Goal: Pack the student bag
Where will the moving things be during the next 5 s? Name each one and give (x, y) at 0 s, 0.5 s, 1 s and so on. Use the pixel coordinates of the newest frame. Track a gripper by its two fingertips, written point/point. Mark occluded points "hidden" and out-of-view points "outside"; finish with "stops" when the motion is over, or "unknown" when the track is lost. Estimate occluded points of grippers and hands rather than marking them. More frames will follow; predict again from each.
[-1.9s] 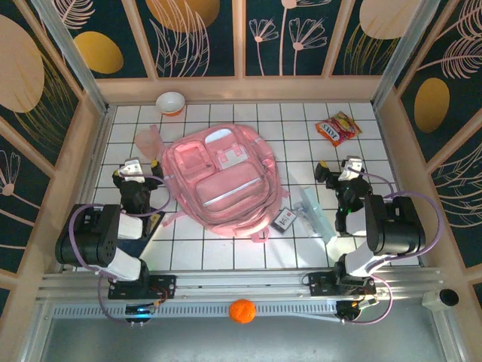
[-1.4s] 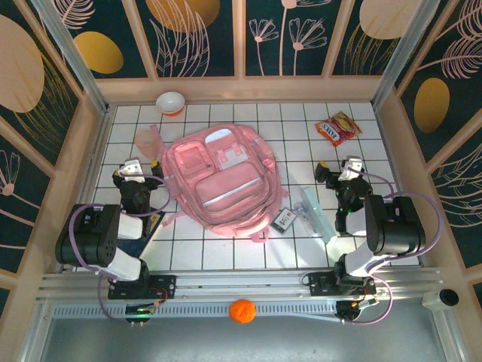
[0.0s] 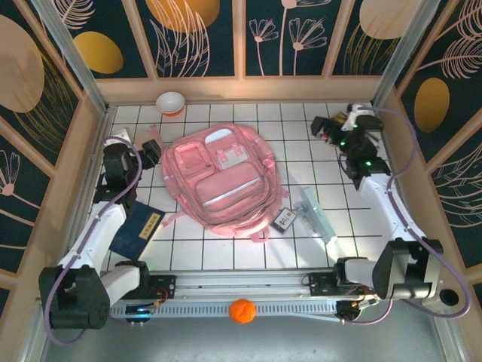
pink backpack: (222, 179) (222, 179) (222, 179) (223, 178) (224, 178) (224, 177) (223, 174) (221, 170) stops
robot's left gripper: (134, 149)/(152, 142) (170, 183)/(176, 178) (178, 181)/(183, 177) (176, 161)/(185, 157) (205, 159)/(216, 171) (228, 190)/(230, 209) (230, 193)/(230, 193) (213, 165)/(213, 165) (211, 154)/(211, 154) stops
robot's right gripper: (317, 120)/(341, 126) (263, 172)/(276, 176) (251, 192)/(262, 197) (249, 187)/(262, 193) (275, 175)/(288, 179) (279, 178)/(292, 180) (280, 180)/(293, 182) (290, 181)/(304, 176) (276, 174)/(284, 162) (277, 170)/(279, 166) (279, 168)/(280, 164)

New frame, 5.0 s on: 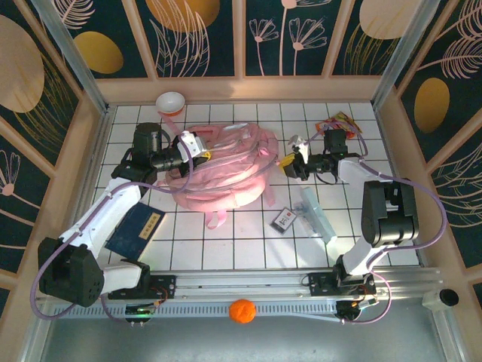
pink backpack: (221, 167) (223, 166) (223, 164) (223, 162) (223, 161) (222, 159) (221, 160) (221, 158) stops
robot's left gripper: (210, 150)/(210, 151) (211, 149)/(211, 150) (211, 149)/(211, 150) (209, 145)/(209, 145) (211, 142)/(211, 143) (215, 143)/(215, 143) (219, 148)/(219, 148) (218, 144)/(218, 144) (224, 136)/(225, 136) (229, 141)/(229, 141) (227, 139)/(227, 139)
robot's right gripper: (279, 167)/(280, 164) (275, 169)/(278, 161) (275, 162)/(276, 161) (276, 161)/(276, 161) (273, 167)/(273, 167) (262, 173)/(262, 173) (261, 174)/(261, 174) (257, 171)/(257, 171) (254, 170)/(254, 170) (263, 170)/(263, 170) (261, 165)/(261, 165)

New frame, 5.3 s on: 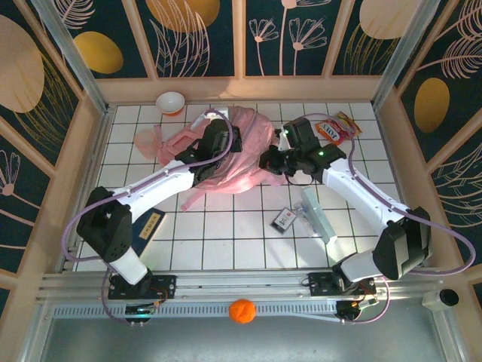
pink backpack: (221, 151) (226, 148) (231, 144) (236, 141) (244, 137) (242, 136) (231, 153) (233, 158) (241, 155) stops
robot's left gripper: (231, 128)/(232, 128) (231, 122)/(231, 122) (231, 119)/(232, 119) (232, 107)/(233, 106) (236, 100)/(237, 100) (231, 108)/(231, 107) (234, 121)/(234, 121) (237, 123)/(238, 123) (208, 124)/(225, 131) (211, 177)/(223, 189) (217, 172)/(226, 182)
robot's right gripper: (259, 165)/(259, 165) (245, 170)/(245, 170) (243, 175)/(243, 175) (228, 180)/(228, 180) (221, 178)/(221, 178) (227, 177)/(241, 183) (246, 150)/(263, 159) (236, 152)/(243, 157) (243, 144)/(244, 145) (240, 128)/(241, 129) (235, 128)/(236, 128)

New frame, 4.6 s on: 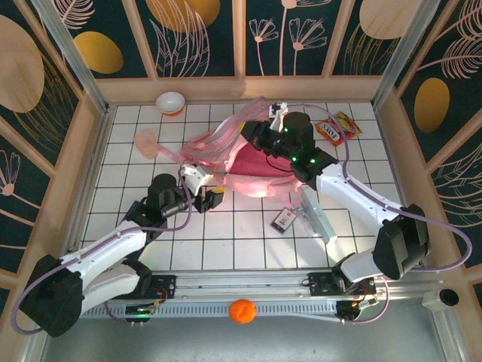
pink backpack: (245, 152) (243, 152) (243, 152) (244, 151) (244, 151) (244, 151) (244, 151) (243, 151) (242, 157) (246, 162) (245, 161)
robot's left gripper: (213, 176)/(224, 188) (217, 172)/(225, 179) (214, 171)/(215, 171) (208, 173)/(214, 176) (218, 178)/(229, 190) (213, 180)/(225, 187) (223, 179)/(229, 184) (225, 177)/(225, 177) (206, 176)/(207, 176) (187, 158)/(194, 158) (171, 151)/(186, 147)

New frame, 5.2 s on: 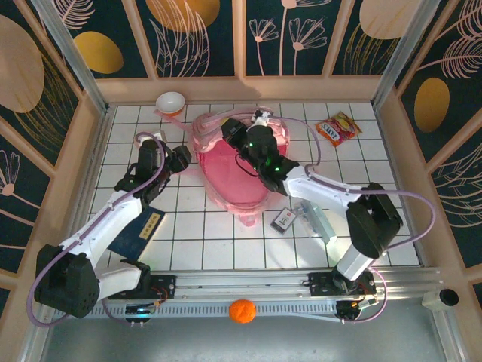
pink backpack: (241, 159) (237, 153) (233, 146) stops
dark blue book: (136, 231) (136, 231) (136, 231) (136, 231) (136, 231) (146, 219) (156, 208) (166, 196) (167, 196) stops
robot's left gripper: (169, 156)/(184, 151) (167, 162)/(181, 154) (155, 187)/(170, 169) (134, 225)/(144, 199) (118, 252)/(124, 224) (117, 253)/(124, 228) (122, 248)/(130, 224) (152, 218)/(160, 195) (140, 191)/(156, 176) (141, 197)/(159, 186) (153, 200)/(167, 192)
robot's right gripper: (226, 122)/(226, 122) (222, 138)/(225, 141) (226, 169)/(235, 179) (216, 182)/(227, 190) (201, 190)/(214, 196) (190, 189)/(202, 194) (186, 186)/(198, 191) (184, 184)/(195, 189) (189, 191)/(199, 197) (185, 202)/(193, 205) (186, 201)/(193, 204)

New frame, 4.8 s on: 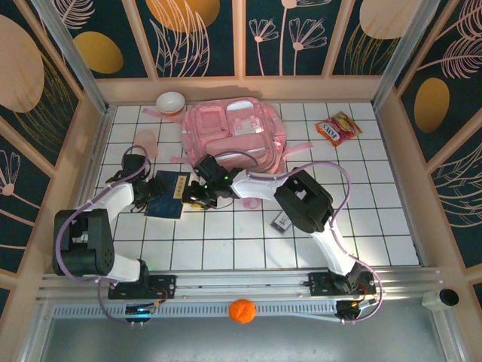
dark blue book: (168, 195) (175, 195) (177, 192) (178, 190) (178, 186) (175, 185) (177, 137) (188, 132) (199, 127) (222, 133) (234, 167)
robot's left gripper: (146, 198)/(163, 189) (157, 203)/(171, 194) (154, 205)/(164, 198) (157, 206)/(167, 200) (167, 194)/(175, 189) (170, 194)/(172, 193) (171, 154)/(173, 154) (182, 146)/(183, 147) (190, 144)/(190, 145) (179, 135)/(189, 145) (187, 146)/(196, 166)
robot's right gripper: (185, 203)/(192, 205) (192, 197)/(199, 200) (191, 197)/(196, 199) (194, 202)/(195, 202) (195, 201)/(195, 201) (195, 199)/(198, 200) (204, 155)/(214, 156) (226, 153)/(236, 143) (211, 153)/(215, 145) (242, 147)/(242, 146) (261, 176)/(262, 175)

